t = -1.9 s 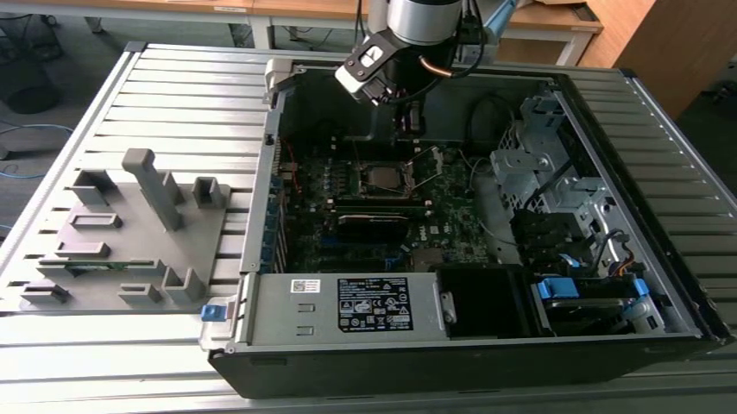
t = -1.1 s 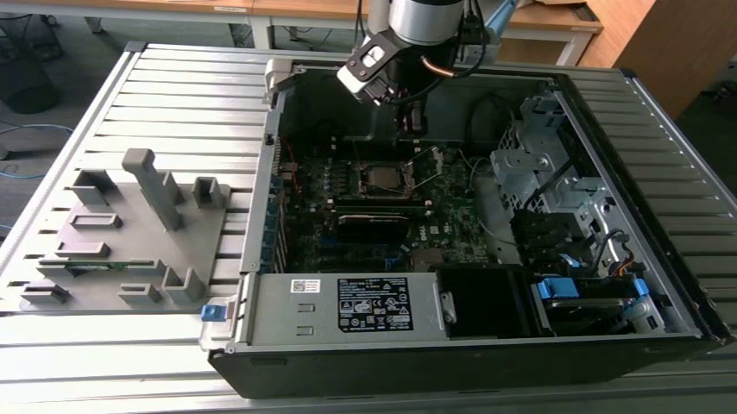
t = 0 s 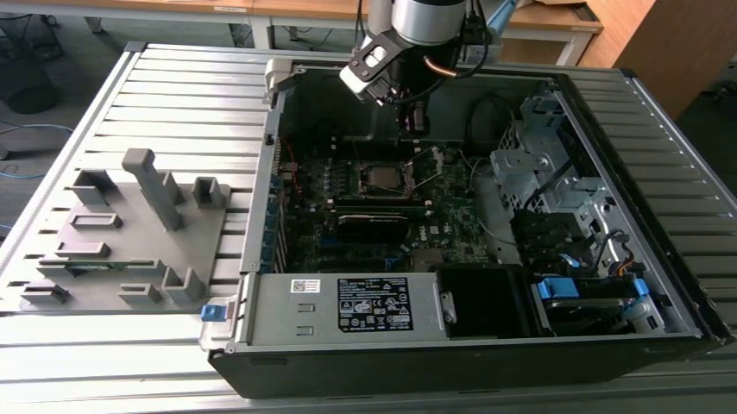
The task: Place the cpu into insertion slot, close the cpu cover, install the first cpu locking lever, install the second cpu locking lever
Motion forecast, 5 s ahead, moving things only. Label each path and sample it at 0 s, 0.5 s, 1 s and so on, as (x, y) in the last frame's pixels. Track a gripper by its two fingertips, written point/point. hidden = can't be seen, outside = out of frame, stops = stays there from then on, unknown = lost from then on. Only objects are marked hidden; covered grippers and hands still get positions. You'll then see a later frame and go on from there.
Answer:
gripper: (406, 149)/(406, 149) (407, 149)/(407, 149) (411, 149)/(410, 149) (411, 149)/(411, 149) (414, 149)/(414, 148) (419, 149)/(419, 148) (426, 149)/(426, 148) (433, 148)/(433, 148) (441, 148)/(441, 148) (447, 148)/(447, 148) (453, 148)/(453, 148)

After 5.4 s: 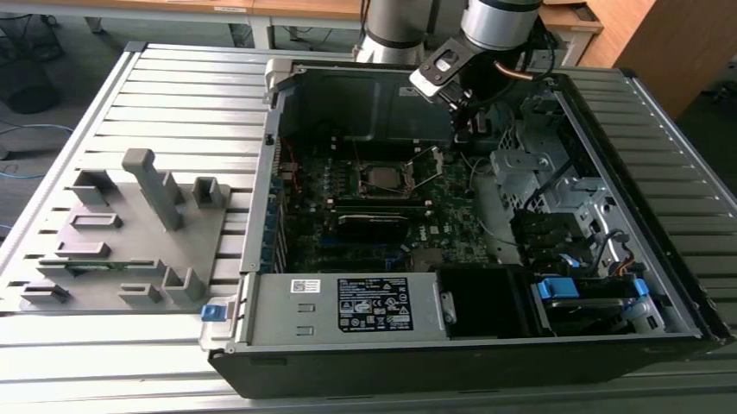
metal CPU socket cover: (425, 167) (425, 167) (425, 167) (425, 167) (425, 167) (424, 166) (423, 166) (423, 166) (415, 168) (406, 171) (397, 173)
gripper: (457, 148)/(457, 148) (457, 149)/(457, 148) (456, 151)/(456, 151) (455, 154)/(455, 154) (454, 157)/(454, 157) (453, 160)/(453, 159) (453, 161)/(453, 160) (452, 161)/(452, 160) (442, 161)/(442, 161) (430, 161)/(430, 161) (417, 162)/(417, 161)

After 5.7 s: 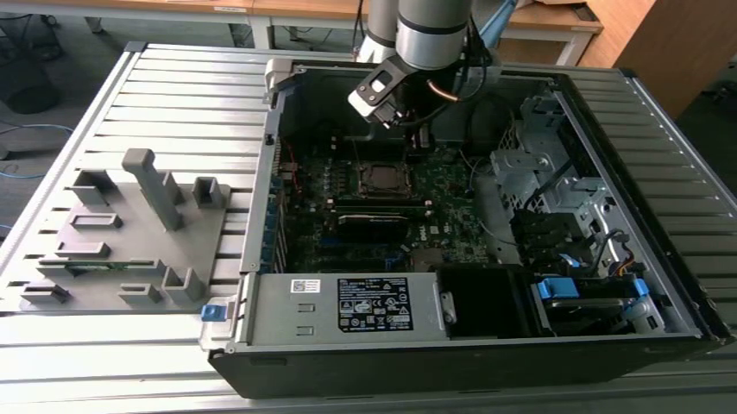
gripper: (414, 162)/(414, 161) (410, 162)/(410, 162) (407, 163)/(407, 162) (407, 163)/(407, 162) (403, 163)/(403, 163) (398, 165)/(397, 165) (397, 168)/(397, 167) stops

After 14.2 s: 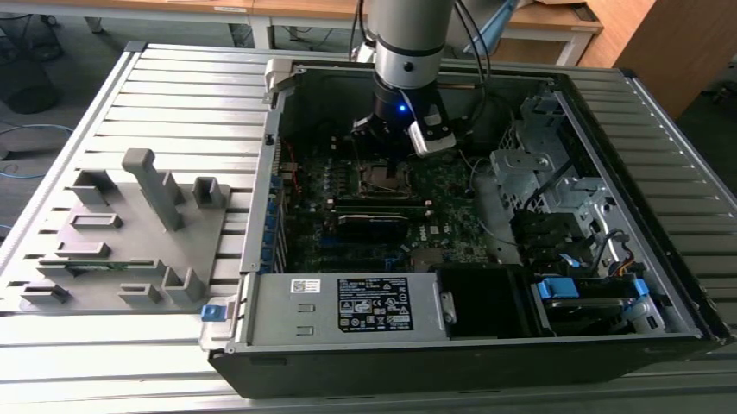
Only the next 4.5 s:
gripper: (395, 174)/(394, 174) (389, 175)/(389, 175) (389, 175)/(388, 175) (388, 175)/(388, 175) (387, 175)/(387, 175) (387, 175)/(387, 175) (387, 175)/(386, 175) (384, 175)/(383, 175) (378, 176)/(377, 176) (374, 177)/(374, 177)

